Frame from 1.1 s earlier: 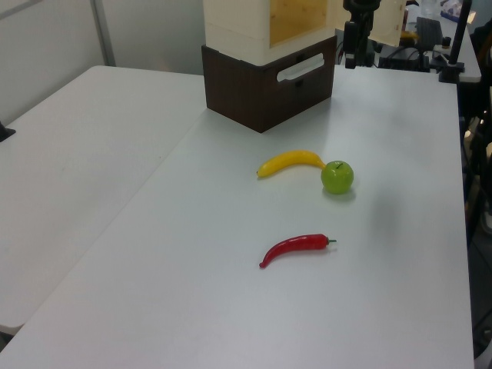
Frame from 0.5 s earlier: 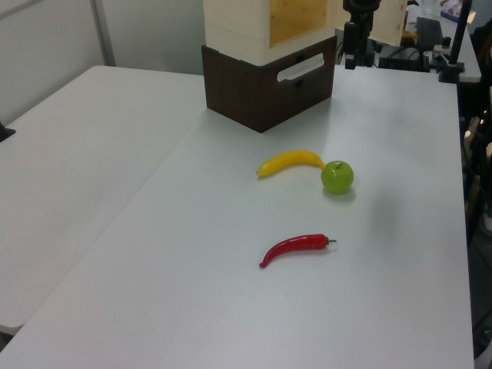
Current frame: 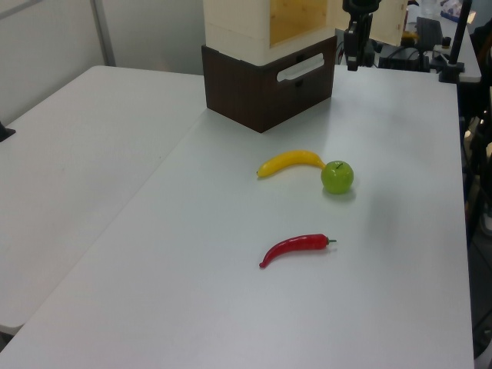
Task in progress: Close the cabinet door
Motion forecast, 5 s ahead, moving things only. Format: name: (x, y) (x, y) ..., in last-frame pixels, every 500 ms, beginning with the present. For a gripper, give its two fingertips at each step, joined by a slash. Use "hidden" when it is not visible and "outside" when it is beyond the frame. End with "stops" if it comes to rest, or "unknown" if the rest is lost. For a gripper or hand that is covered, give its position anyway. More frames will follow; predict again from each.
cream cabinet door with orange handle: (371, 17) (371, 17) (371, 17) (371, 17) (371, 17) (369, 17) (358, 19) (338, 23) (314, 21) (303, 19) (301, 18)
gripper: (358, 64)/(352, 71) (355, 61)/(355, 61) (359, 15)/(359, 15) outside outside outside outside (353, 5)/(353, 5) (315, 11)/(315, 11) (295, 2)/(295, 2) (292, 0)/(292, 0)

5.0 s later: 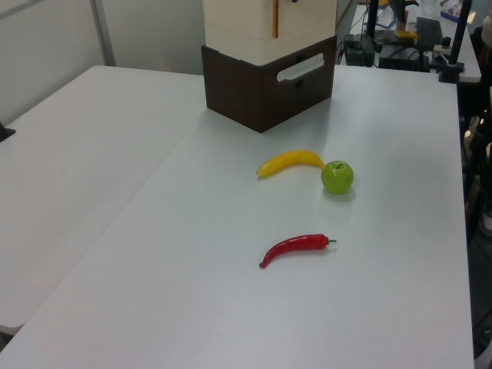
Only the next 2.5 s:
gripper: (292, 0)/(292, 0) (290, 22)/(290, 22) (307, 56)/(307, 56) (336, 70)/(336, 71) (350, 64)/(346, 74) (354, 54)/(347, 69)

